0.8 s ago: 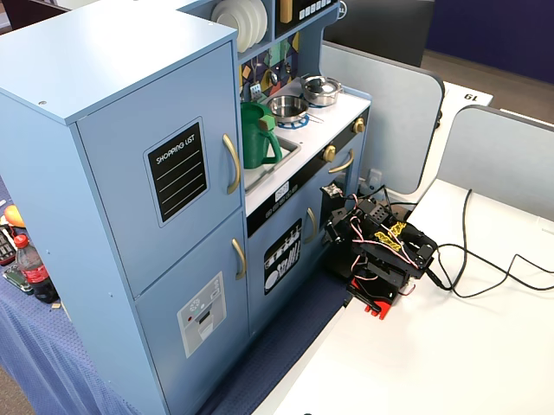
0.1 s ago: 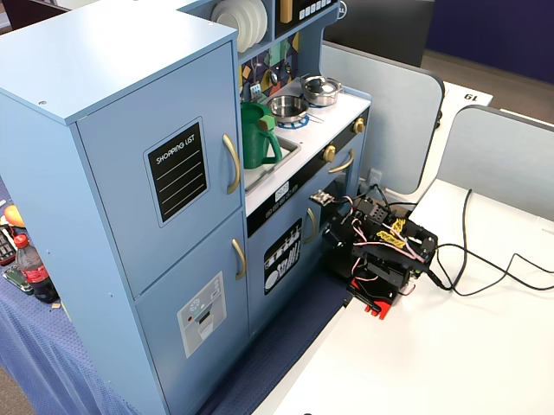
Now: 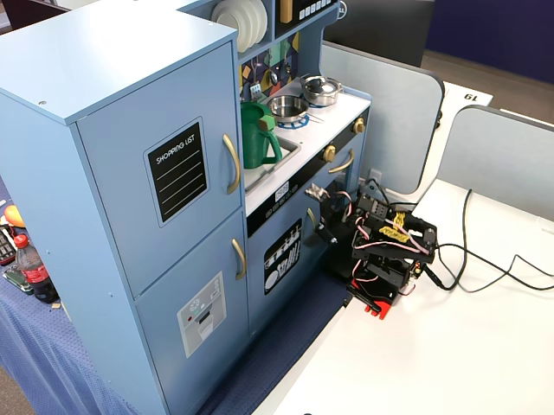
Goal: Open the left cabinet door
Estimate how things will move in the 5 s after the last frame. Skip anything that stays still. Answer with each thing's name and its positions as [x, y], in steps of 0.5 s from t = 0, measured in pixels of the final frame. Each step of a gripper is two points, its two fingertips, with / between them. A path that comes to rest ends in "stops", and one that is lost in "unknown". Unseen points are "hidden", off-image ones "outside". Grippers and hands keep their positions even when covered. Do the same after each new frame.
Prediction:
blue cabinet door with shopping list: [172, 166] [172, 166] [172, 166] [172, 166] [181, 171] [190, 176] [195, 180] [200, 185] [204, 194] stops
gripper: [312, 241]/[312, 241] [259, 175]/[257, 182] [243, 155]/[241, 164] [241, 162]/[240, 173] [236, 188]/[239, 200] [272, 172]/[274, 182] [257, 165]/[257, 168] [256, 203]/[256, 203] [264, 199]/[263, 200] [312, 232]/[312, 232] [332, 248]/[332, 248]

